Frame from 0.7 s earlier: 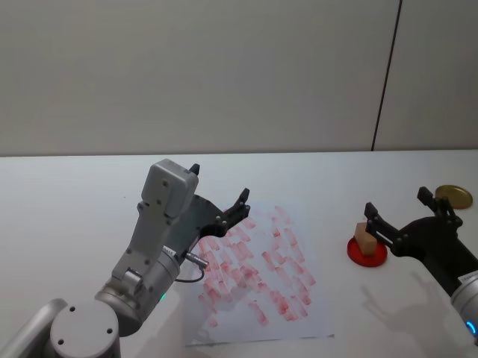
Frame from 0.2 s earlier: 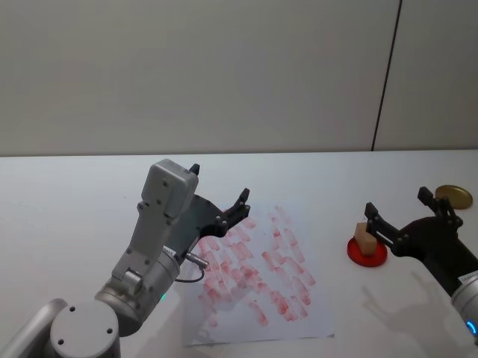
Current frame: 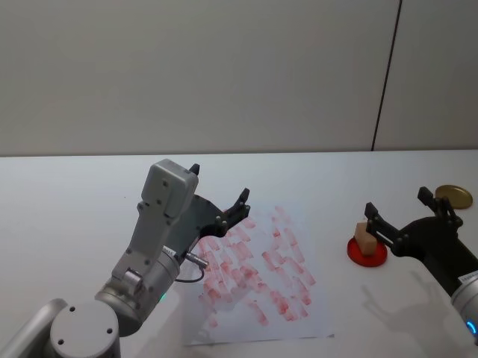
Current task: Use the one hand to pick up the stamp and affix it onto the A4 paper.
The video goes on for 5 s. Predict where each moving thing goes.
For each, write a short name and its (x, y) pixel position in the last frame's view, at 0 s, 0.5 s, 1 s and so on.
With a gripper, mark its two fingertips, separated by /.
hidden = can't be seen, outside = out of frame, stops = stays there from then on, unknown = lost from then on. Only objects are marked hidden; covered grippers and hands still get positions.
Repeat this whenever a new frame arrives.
wooden block stamp: (365, 239) (365, 239) (365, 239) (365, 239) (365, 239) (365, 239) (364, 239) (346, 225) (328, 211) (305, 211) (296, 217)
robot's right gripper: (367, 210)/(416, 194) (362, 213)/(411, 199) (347, 220)/(395, 212) (344, 223)/(391, 219) (339, 228)/(381, 224) (346, 233)/(369, 232) (353, 235)/(364, 234) (352, 227)/(363, 226) (322, 207)/(332, 205) (296, 208)/(306, 205) (287, 213)/(296, 211)

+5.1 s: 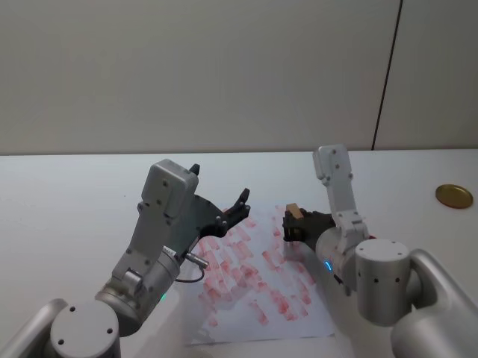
wooden block stamp: (294, 219) (292, 220) (289, 221) (287, 222) (300, 203) (314, 184) (342, 198) (374, 221) (375, 236) (371, 241) (371, 242)
robot's right gripper: (286, 215)/(295, 213) (281, 220)/(290, 218) (278, 224)/(288, 222) (279, 224)/(288, 221) (281, 212)/(291, 209) (298, 181)/(308, 178) (341, 191)/(352, 189) (367, 220)/(378, 219) (366, 232)/(377, 231) (351, 234)/(379, 232) (345, 220)/(392, 214)

